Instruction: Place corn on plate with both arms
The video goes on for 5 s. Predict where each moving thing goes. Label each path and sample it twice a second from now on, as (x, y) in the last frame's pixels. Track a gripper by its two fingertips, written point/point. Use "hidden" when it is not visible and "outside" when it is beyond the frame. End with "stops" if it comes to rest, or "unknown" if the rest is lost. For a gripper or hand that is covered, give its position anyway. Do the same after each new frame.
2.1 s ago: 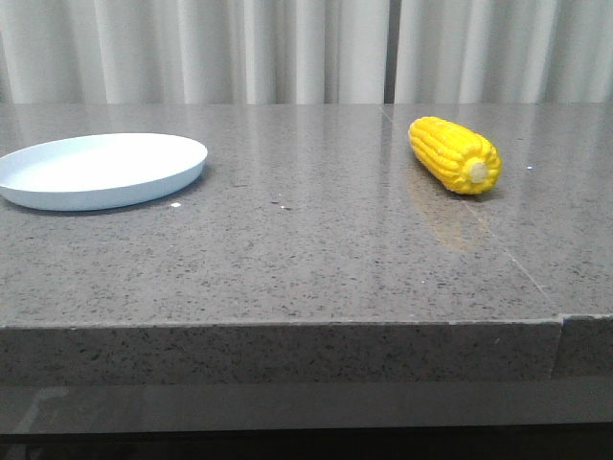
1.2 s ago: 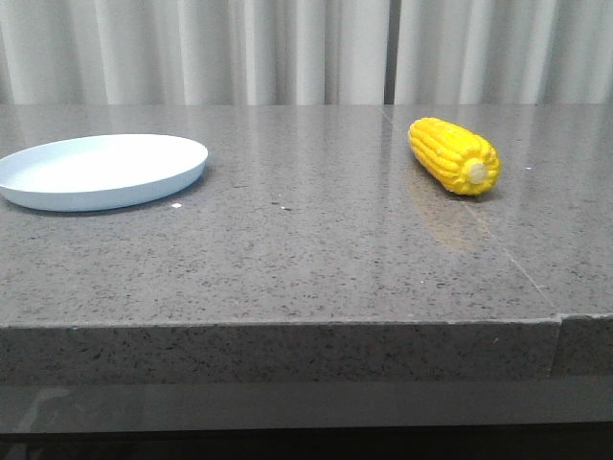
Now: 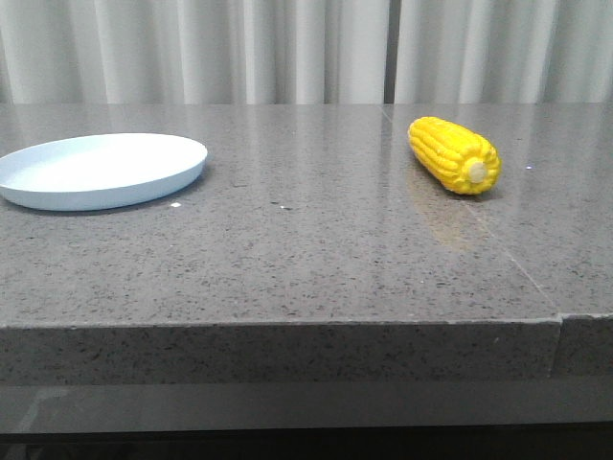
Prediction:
light blue plate: (102, 171) (102, 171) (102, 171) (102, 171) (102, 171) (102, 171) (106, 168) (139, 159) (246, 146) (266, 168) (267, 174)
robot's left gripper: outside outside outside outside outside outside/(23, 169) outside/(5, 170) (50, 107)/(51, 107) (171, 98)/(173, 98) (170, 129)/(191, 122) outside

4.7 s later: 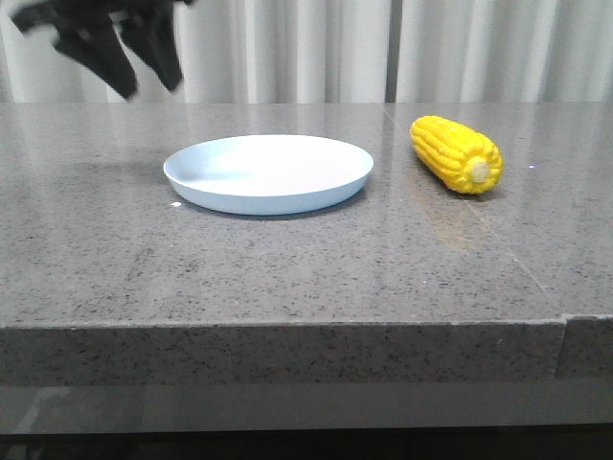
yellow corn cob: (455, 155) (455, 155) (455, 155) (455, 155) (455, 155) (455, 155) (458, 140) (433, 69) (326, 105) (266, 151) (261, 156)
robot's left gripper: (138, 84)/(172, 77) outside outside outside outside stops
robot's right gripper: outside outside outside outside outside (488, 57)/(558, 79) (433, 141)/(483, 154) (419, 44)/(457, 60) (269, 86)/(309, 108) (260, 123)/(315, 150) outside/(402, 2)

